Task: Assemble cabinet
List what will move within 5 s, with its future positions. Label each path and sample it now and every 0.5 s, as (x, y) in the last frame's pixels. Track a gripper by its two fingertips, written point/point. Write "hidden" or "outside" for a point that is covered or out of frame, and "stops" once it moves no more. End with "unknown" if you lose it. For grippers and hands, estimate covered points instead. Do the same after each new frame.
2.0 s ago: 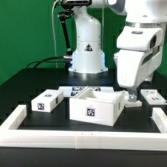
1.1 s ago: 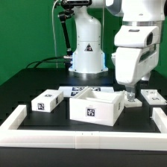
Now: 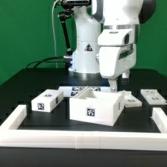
white cabinet body: (97, 106) (97, 106) (97, 106) (97, 107) (97, 107) (97, 107) (97, 108) (109, 112) (120, 116) (131, 119) (138, 121)
gripper: (116, 92)/(125, 85) (111, 91)/(120, 84) (110, 95)/(118, 88) (111, 103)/(119, 95) (112, 103)/(118, 97) (115, 100)/(115, 99) (115, 100)/(115, 99) (119, 104)/(119, 103) (124, 105)/(124, 105) (137, 109)/(137, 109) (142, 111)/(142, 110)

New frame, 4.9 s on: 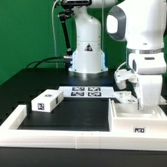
white cabinet door: (154, 97) (154, 97) (154, 97) (154, 97) (154, 97) (154, 97) (154, 97) (154, 97) (154, 97) (154, 97) (147, 94)
gripper: (142, 111)/(142, 110) (142, 112)/(141, 109) (140, 106)/(136, 96) (145, 88)/(141, 80) (145, 88)/(141, 81) (153, 90)/(148, 83) (155, 91)/(151, 84) (159, 95)/(154, 88) (156, 97)/(153, 92) (154, 95)/(154, 94) (150, 93)/(149, 92)

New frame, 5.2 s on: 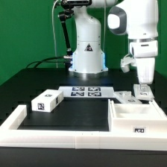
white cabinet door: (143, 92) (134, 91) (135, 93) (136, 94) (137, 94) (138, 94) (138, 95) (139, 96) (139, 97) (140, 97) (142, 99)
gripper: (143, 89)/(143, 89) (134, 89)/(134, 88) (135, 90)/(135, 90) (136, 91)/(136, 91) (137, 91)/(137, 90) (138, 91)/(138, 90) (138, 92)/(138, 92) (140, 93)/(139, 92) (140, 94)/(140, 93) (140, 94)/(140, 94) (141, 97)/(141, 96)

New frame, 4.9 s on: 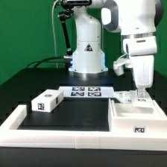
white cabinet door: (141, 99) (143, 103) (143, 103) (146, 108) (147, 110) stops
gripper: (141, 96)/(141, 95) (143, 100)/(143, 99) (143, 100)/(143, 99) (146, 105)/(145, 104) (147, 109)/(146, 108) (147, 108)/(146, 104) (145, 90)/(140, 83) (141, 87)/(137, 81) (145, 89)/(133, 83) (147, 90)/(134, 84) (139, 90)/(127, 84)

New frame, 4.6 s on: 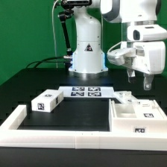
white cabinet door: (128, 99) (128, 99) (128, 99) (128, 99) (128, 99) (129, 100) (127, 99) (119, 92) (115, 89) (117, 90) (115, 91)
gripper: (146, 89)/(133, 84) (137, 92)/(126, 85) (135, 92)/(125, 86) (133, 98)/(123, 91) (132, 99)/(125, 94) (129, 97)/(128, 96) (129, 97)/(128, 96) (120, 89)/(119, 88) (115, 85)/(115, 84) (116, 86)/(116, 86) (114, 87)/(114, 86)

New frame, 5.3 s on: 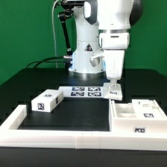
white cabinet door: (113, 92) (114, 91) (117, 92) (120, 93) (119, 95) (120, 96) stops
gripper: (113, 87)/(113, 87) (115, 87)/(115, 86) (117, 88)/(117, 87) (119, 89)/(119, 89) (119, 91)/(119, 90) (120, 92)/(120, 91) (120, 92)/(120, 91) (120, 92)/(119, 91) (120, 91)/(120, 90) (120, 91)/(119, 90) (120, 92)/(120, 91)

